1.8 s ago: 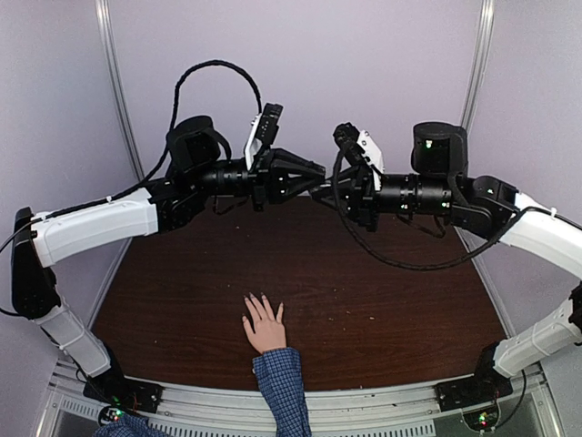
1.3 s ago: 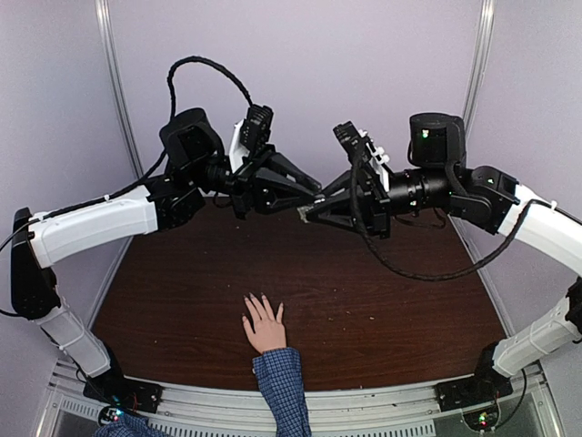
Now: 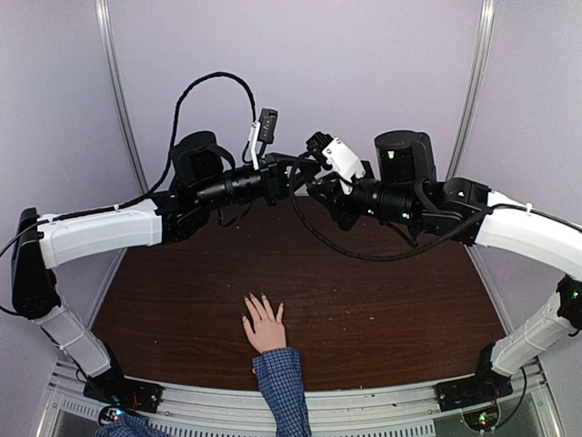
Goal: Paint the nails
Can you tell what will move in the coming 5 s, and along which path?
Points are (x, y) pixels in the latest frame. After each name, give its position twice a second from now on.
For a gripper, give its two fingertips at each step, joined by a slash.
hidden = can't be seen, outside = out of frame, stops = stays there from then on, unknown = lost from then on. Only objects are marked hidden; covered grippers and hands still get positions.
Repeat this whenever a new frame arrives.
nail polish bottle with black cap: (313, 177) (311, 180) (305, 196) (303, 184) (305, 178) (309, 177) (314, 177) (308, 182) (301, 188) (304, 183) (305, 180)
robot's left gripper: (316, 165)/(318, 166) (318, 166)/(319, 169) (314, 180)/(311, 186) (308, 173)/(302, 182) (300, 153)/(303, 158) (310, 164)/(313, 166) (314, 166)/(315, 168) (315, 170)/(314, 173) (307, 173)/(303, 178) (299, 158)/(297, 167) (299, 171)/(300, 180)
robot's right gripper: (310, 191)/(315, 185) (306, 193)/(310, 187) (301, 212)/(300, 205) (297, 205)/(298, 198) (306, 182)/(310, 176) (306, 187)/(312, 181) (308, 189)/(313, 183) (306, 194)/(307, 188) (296, 199)/(295, 194) (306, 192)/(308, 186) (307, 192)/(309, 186)

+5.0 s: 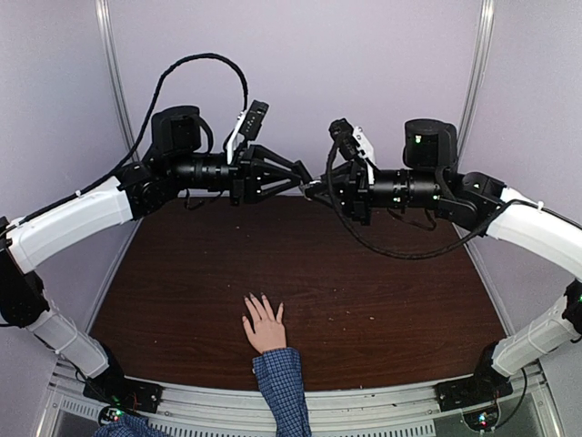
nail polish bottle with black cap: (305, 180) (304, 186) (303, 188) (294, 203) (288, 235) (285, 252) (284, 260) stops
robot's left gripper: (299, 171)/(300, 180) (304, 173)/(304, 176) (303, 170)/(303, 173) (290, 196)/(292, 198) (289, 229)/(291, 230) (285, 246)/(287, 247) (284, 252)/(287, 254) (280, 252)/(289, 259) (265, 220)/(288, 236) (209, 194)/(238, 199) (197, 247)/(228, 250)
robot's right gripper: (307, 192)/(309, 187) (304, 196)/(306, 190) (301, 209)/(310, 190) (318, 230)/(333, 203) (322, 234)/(338, 208) (321, 234)/(338, 208) (320, 236)/(337, 210) (320, 236)/(337, 210) (324, 228)/(342, 203) (356, 197)/(379, 186) (366, 233)/(390, 228)

